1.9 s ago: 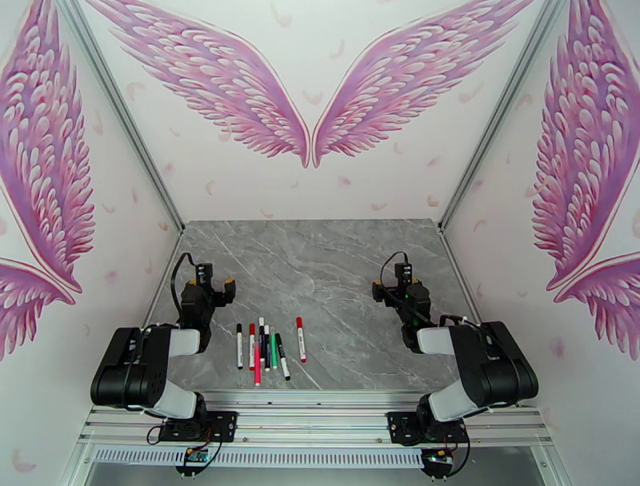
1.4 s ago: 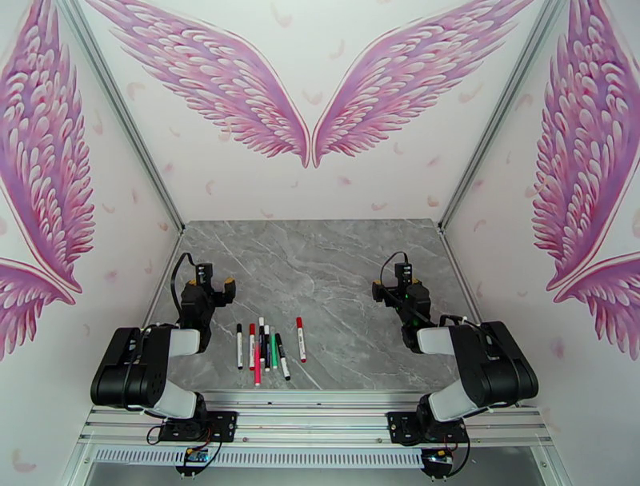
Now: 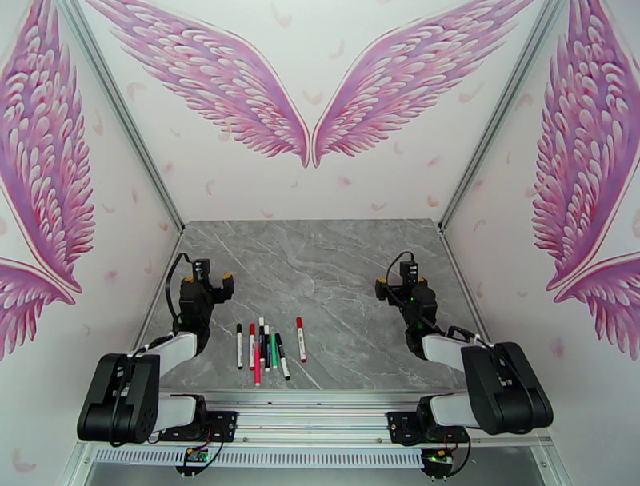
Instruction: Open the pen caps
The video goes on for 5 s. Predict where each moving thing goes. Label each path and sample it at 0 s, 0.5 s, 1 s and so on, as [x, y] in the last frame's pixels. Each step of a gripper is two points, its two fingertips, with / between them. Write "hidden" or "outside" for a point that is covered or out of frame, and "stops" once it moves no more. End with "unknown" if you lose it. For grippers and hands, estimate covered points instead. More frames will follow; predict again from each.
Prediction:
white marker with black tip: [240, 349] [240, 349] [240, 349] [240, 349] [240, 349] [240, 349] [240, 349] [239, 349] [240, 344] [249, 336] [287, 329]
black pen cap: [239, 328] [239, 328] [239, 328] hidden hidden hidden hidden hidden hidden hidden [292, 306]
left gripper: [188, 277]/[228, 274] [203, 265]/[241, 265] [223, 312]/[246, 313] [233, 334]/[250, 334] [233, 337]/[249, 337] [234, 340]/[248, 340] [235, 342]/[249, 342] [236, 344]/[245, 344] [237, 340]/[244, 340] [247, 333]/[253, 333] [285, 325]/[290, 327]
right gripper: [381, 278]/[421, 277] [388, 268]/[424, 268] [368, 295]/[396, 293] [335, 319]/[354, 317] [332, 322]/[349, 320] [328, 325]/[344, 323] [326, 325]/[341, 323] [323, 324]/[339, 322] [322, 320]/[338, 318] [323, 314]/[339, 312] [324, 308]/[340, 307]

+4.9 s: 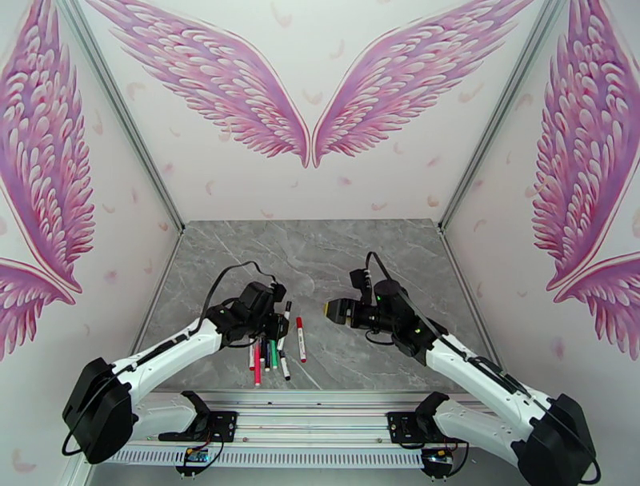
white marker with black tip: [283, 329] [301, 329] [318, 329] [319, 329] [319, 330] [317, 328] [316, 327] [315, 328] [316, 332] [316, 335] [298, 318]
black pen cap: [288, 306] [306, 305] [325, 305] [325, 306] [325, 307] [326, 305] [327, 304] [331, 299] [339, 292] [346, 285] hidden
left gripper: [281, 325]/[287, 327] [299, 325]/[303, 328] [316, 326]/[320, 330] [317, 326]/[322, 330] [317, 326]/[322, 330] [317, 326]/[322, 331] [316, 327]/[321, 333] [316, 330]/[321, 336] [317, 334]/[322, 340] [317, 338]/[322, 344] [299, 322]/[305, 326]
right gripper: [325, 309]/[341, 308] [322, 304]/[337, 304] [320, 298]/[333, 301] [320, 299]/[330, 302] [320, 301]/[326, 304] [320, 299]/[326, 303] [321, 298]/[326, 301] [326, 294]/[331, 298] [334, 288]/[339, 292] [341, 283]/[346, 286] [348, 292]/[353, 295]

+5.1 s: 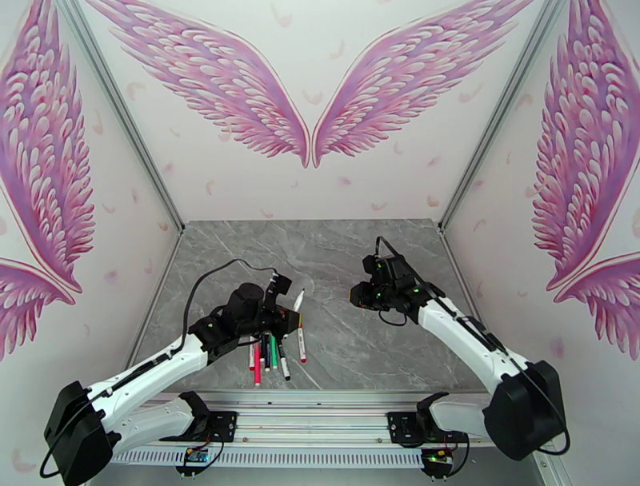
white marker with black tip: [294, 314] [284, 306] [286, 307] [286, 308] [287, 309] [285, 308] [278, 305] [270, 302] [259, 300] stops
left gripper: [295, 318]/[301, 321] [282, 311]/[289, 313] [284, 312]/[291, 314] [284, 313]/[290, 315] [285, 314]/[291, 316] [283, 313]/[290, 315] [276, 309]/[283, 311] [268, 306]/[275, 307] [257, 304]/[264, 305] stops
right gripper: [349, 295]/[354, 297] [347, 299]/[352, 300] [346, 300]/[352, 301] [345, 299]/[351, 300] [343, 297]/[352, 298] [340, 296]/[354, 297] [337, 294]/[352, 295] [331, 294]/[347, 294] [319, 301]/[336, 301] [321, 306]/[338, 306] [322, 309]/[339, 308]

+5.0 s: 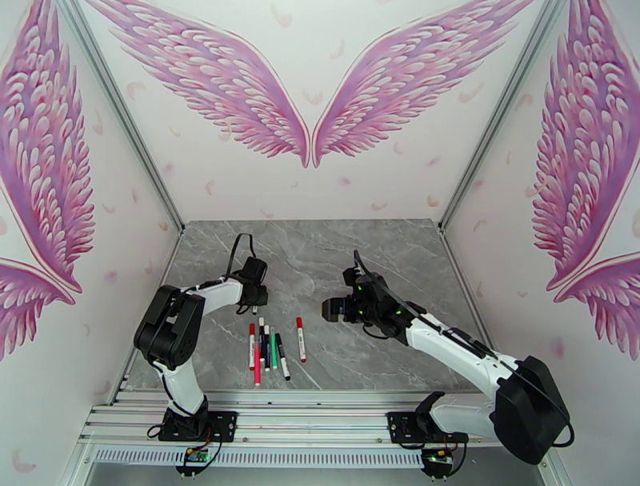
white marker with red tip: [252, 351] [252, 351] [252, 351] [252, 351] [252, 351] [252, 351] [251, 351] [248, 350] [248, 348] [252, 339] [271, 327]
red pen cap: [252, 329] [252, 329] [252, 329] [252, 329] hidden hidden [252, 329] [252, 329] [250, 328] hidden [275, 304]
left gripper: [254, 300]/[261, 301] [252, 300]/[263, 301] [250, 299]/[265, 300] [239, 298]/[259, 299] [239, 316]/[260, 317] [240, 332]/[259, 333] [241, 346]/[256, 348] [240, 350]/[254, 351] [243, 351]/[252, 352] [250, 342]/[257, 343] [269, 329]/[276, 332]

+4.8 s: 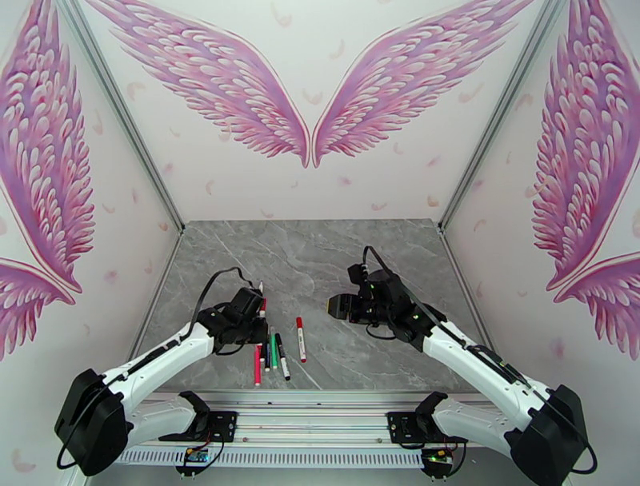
white marker with red tip: [260, 327] [288, 326] [312, 327] [316, 329] [316, 329] [316, 328] [317, 325] [321, 322] [325, 323] [326, 335] [320, 331]
red pen cap: [263, 304] [294, 305] [319, 305] [323, 307] [323, 307] [324, 306] [325, 302] [330, 300] [334, 301] [341, 289] [348, 287]
left gripper: [258, 329]/[265, 331] [285, 330]/[291, 333] [308, 331]/[313, 335] [312, 333]/[317, 337] [312, 333]/[317, 337] [315, 330]/[320, 334] [317, 326]/[322, 330] [321, 324]/[326, 329] [324, 325]/[329, 330] [324, 337]/[328, 342] [318, 334]/[323, 338]
right gripper: [328, 306]/[344, 306] [323, 303]/[338, 305] [319, 301]/[332, 304] [319, 302]/[328, 305] [320, 302]/[326, 305] [320, 301]/[325, 304] [321, 298]/[326, 301] [326, 295]/[331, 298] [330, 296]/[335, 299] [336, 285]/[341, 288] [345, 283]/[350, 286]

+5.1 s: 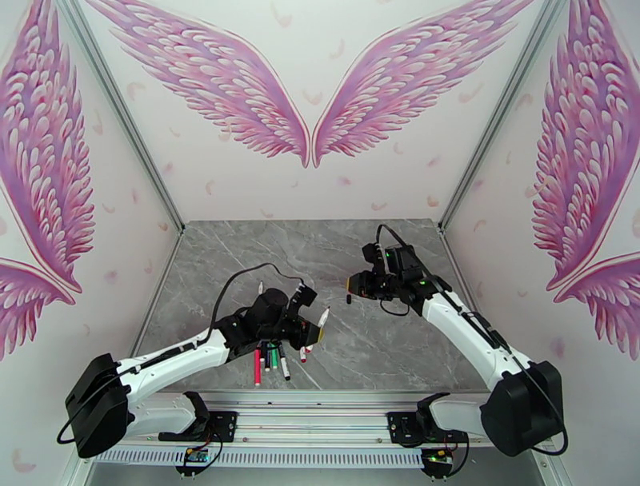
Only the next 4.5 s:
white marker with red tip: [319, 329] [312, 320] [309, 319] [310, 319] [310, 319] [310, 320] [303, 318] [283, 302] [270, 295] [269, 294]
left gripper: [317, 332]/[322, 336] [309, 323]/[315, 327] [307, 322]/[313, 325] [308, 322]/[314, 325] [308, 322]/[314, 325] [308, 323]/[314, 326] [300, 321]/[306, 324] [280, 306]/[287, 309] [267, 301]/[274, 303] [265, 299]/[272, 301]
right gripper: [347, 284]/[352, 287] [355, 291]/[360, 294] [355, 292]/[361, 295] [353, 294]/[359, 297] [351, 296]/[357, 299] [348, 294]/[360, 301] [350, 293]/[364, 302] [343, 302]/[359, 304] [330, 308]/[346, 309] [327, 310]/[343, 310]

